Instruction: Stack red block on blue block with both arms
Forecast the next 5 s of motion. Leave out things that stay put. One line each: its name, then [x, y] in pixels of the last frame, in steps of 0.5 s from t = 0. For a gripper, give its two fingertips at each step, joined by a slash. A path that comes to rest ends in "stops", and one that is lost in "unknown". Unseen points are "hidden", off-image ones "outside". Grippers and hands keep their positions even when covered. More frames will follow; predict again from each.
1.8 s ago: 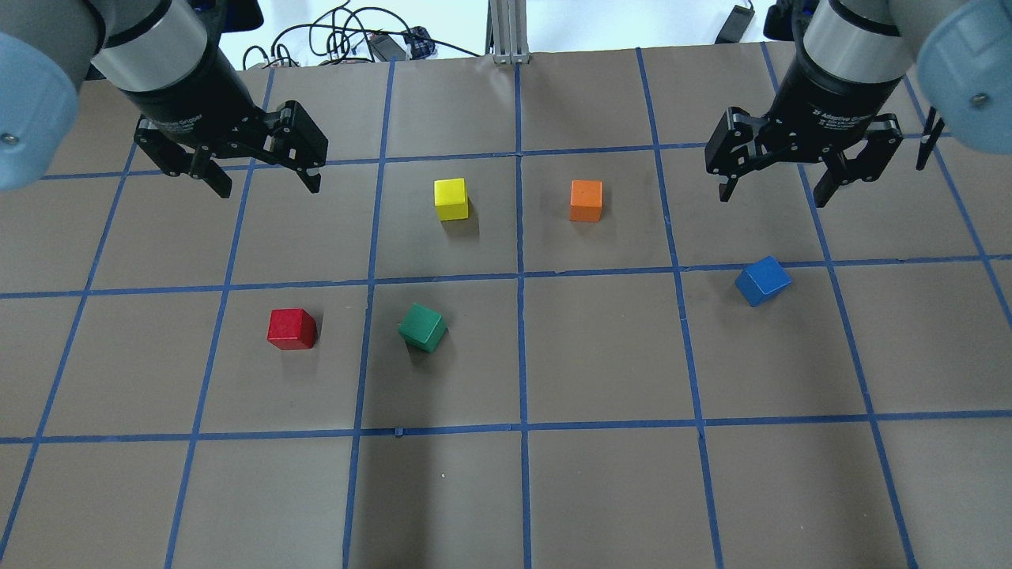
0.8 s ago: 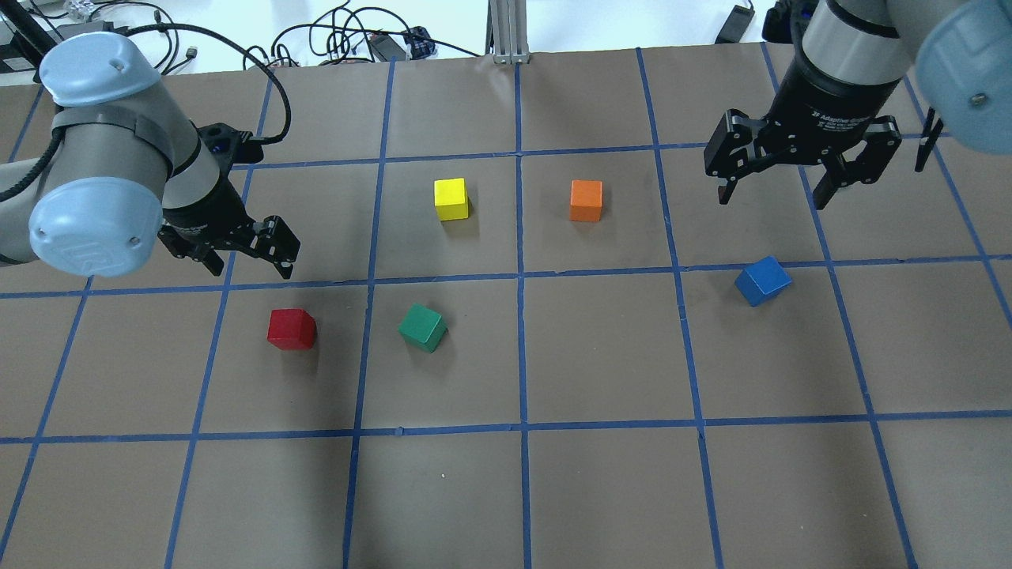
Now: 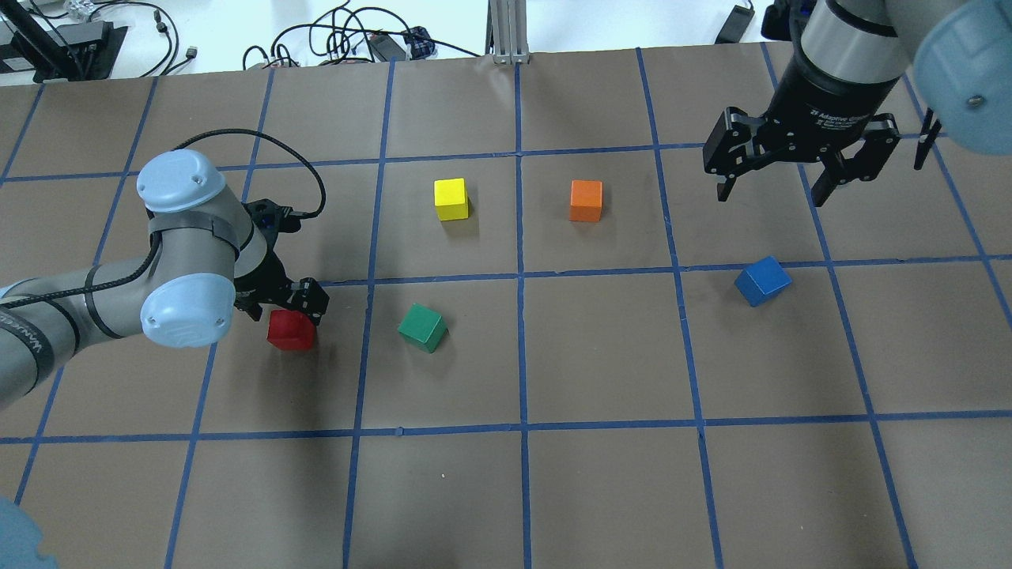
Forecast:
red block: [291, 329] [290, 325] [293, 296] [375, 241] [447, 233] [493, 258] [524, 275] stops
robot's left gripper: [262, 315]/[316, 319] [276, 323]/[317, 326] [280, 295]/[312, 296] [339, 220]/[373, 216] [469, 230]/[504, 224] [506, 266]/[539, 263] [503, 263]/[542, 258] [440, 187]/[501, 181] [274, 145]/[349, 149] [221, 157]/[303, 160] [228, 164]/[309, 161]
robot's right gripper: [724, 195]/[811, 200] [723, 194]/[810, 199] [723, 194]/[810, 199] [724, 194]/[810, 198] [724, 194]/[811, 198] [724, 196]/[811, 200] [729, 198]/[815, 201] [730, 200]/[816, 203] [689, 179]/[766, 180] [614, 188]/[682, 186] [566, 217]/[628, 210]

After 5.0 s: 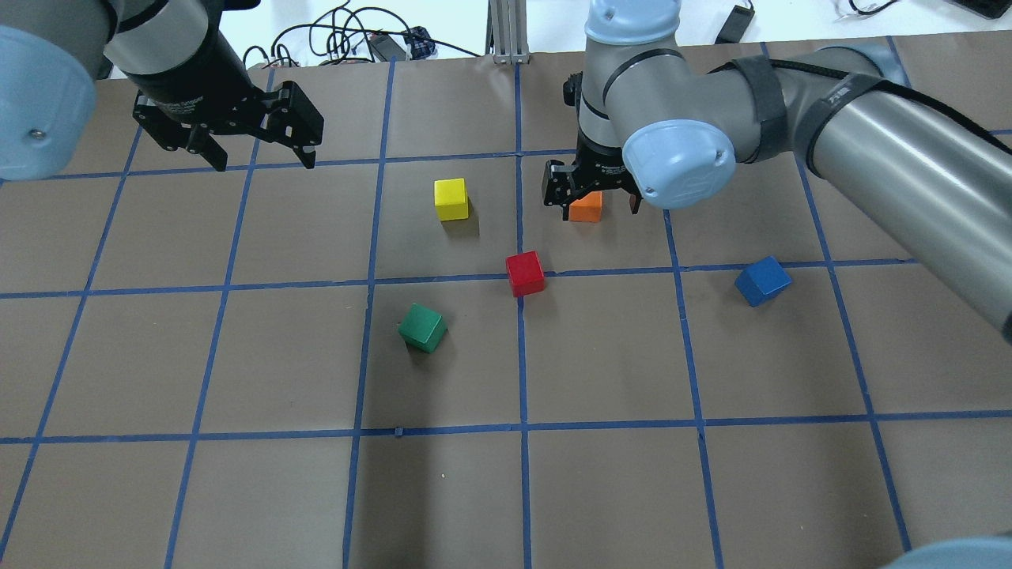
red block: [525, 273] [525, 273] [525, 273] [525, 273] [525, 273] [549, 264] [602, 244] [654, 225] [706, 221] [756, 245] [772, 254]
robot's right gripper: [568, 214]/[631, 209] [534, 236]/[593, 229] [509, 249]/[564, 243] [506, 261]/[561, 255] [501, 271]/[555, 266] [509, 274]/[547, 271] [524, 256]/[557, 254] [603, 221]/[640, 221] [687, 223]/[725, 218] [738, 249]/[773, 240] [759, 258]/[793, 248]

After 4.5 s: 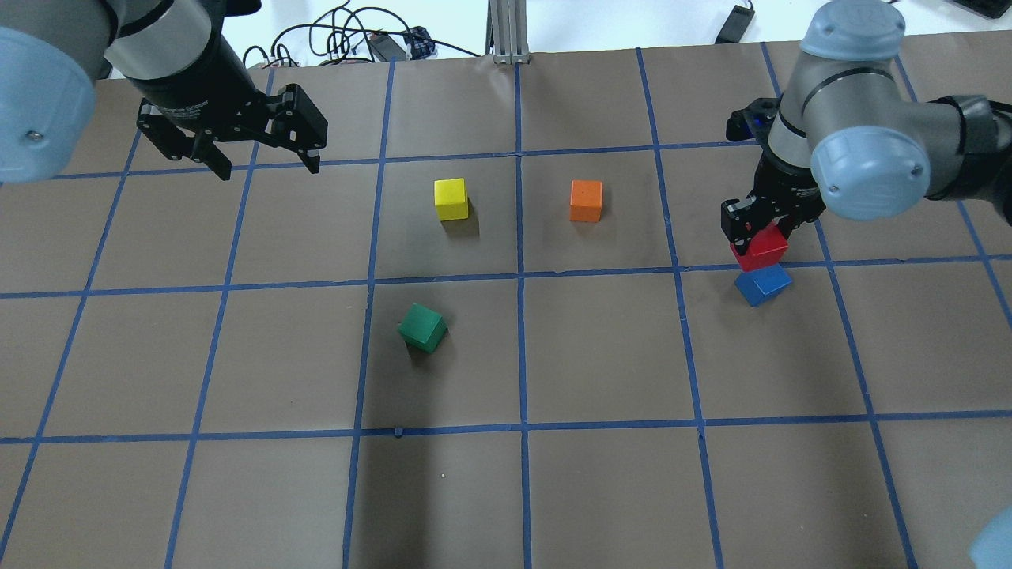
red block: [759, 247] [773, 255] stops
robot's right gripper: [741, 249]/[776, 241] [759, 258]/[793, 249] [758, 258]/[791, 249] [756, 264]/[789, 255] [759, 264]/[792, 255] [768, 260]/[801, 252] [761, 261]/[793, 253] [756, 260]/[802, 249] [762, 241]/[822, 229] [792, 212]/[869, 209] [763, 207]/[850, 210]

